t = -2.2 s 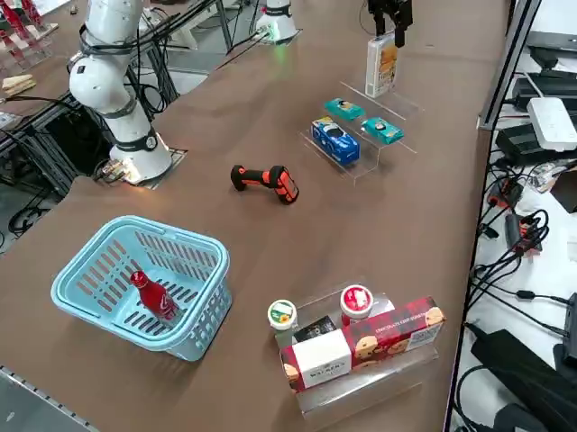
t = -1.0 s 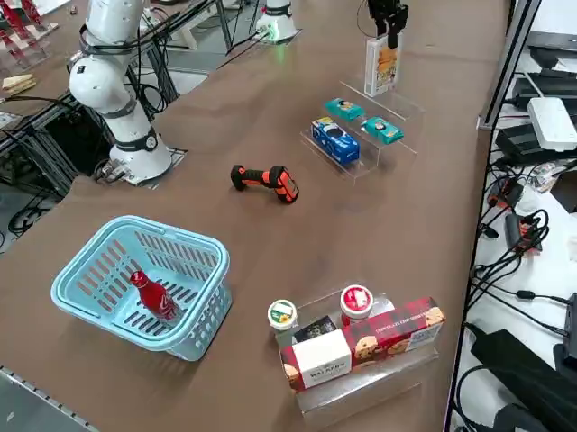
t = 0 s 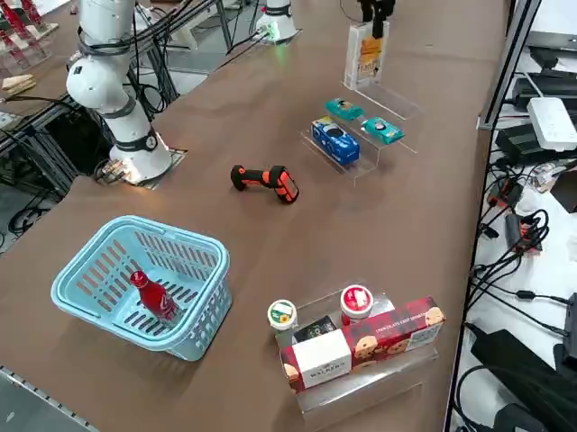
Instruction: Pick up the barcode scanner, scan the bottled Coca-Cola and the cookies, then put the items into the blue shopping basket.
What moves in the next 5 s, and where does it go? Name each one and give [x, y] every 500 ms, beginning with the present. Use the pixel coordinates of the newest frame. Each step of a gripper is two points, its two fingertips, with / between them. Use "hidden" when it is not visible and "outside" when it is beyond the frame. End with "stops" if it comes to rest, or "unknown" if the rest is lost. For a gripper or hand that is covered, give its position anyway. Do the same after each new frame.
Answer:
white and orange cookie box: [366, 55] [312, 82] [259, 110] [196, 148] [124, 197] [115, 218] [105, 239] [119, 254] [130, 269] [133, 278] [136, 278]
gripper: [377, 36]/[368, 29] [345, 38]/[334, 30] [288, 85]/[276, 73] [199, 127]/[188, 113] [128, 178]/[118, 164] [113, 209]/[102, 196] [104, 229]/[94, 215] [113, 245]/[104, 232] [132, 267]/[122, 254] [136, 278]/[124, 260] [137, 279]/[118, 250]

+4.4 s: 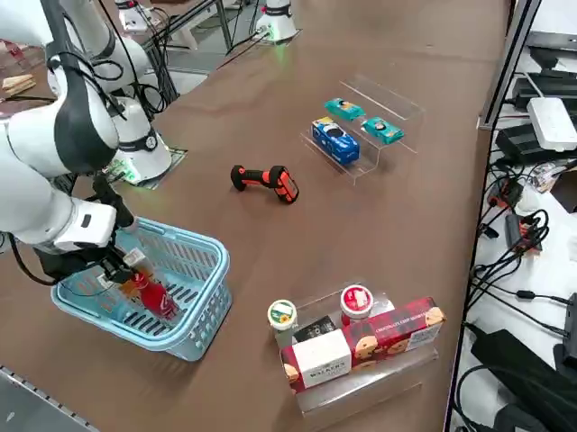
gripper: [134, 276]/[124, 261] [138, 281]/[119, 253] [131, 263]/[111, 234] [153, 220]/[129, 193] [210, 145]/[183, 120] [246, 86]/[231, 60] [254, 42]/[254, 17] [240, 17]/outside [244, 7]/outside [246, 15]/outside [257, 11]/outside

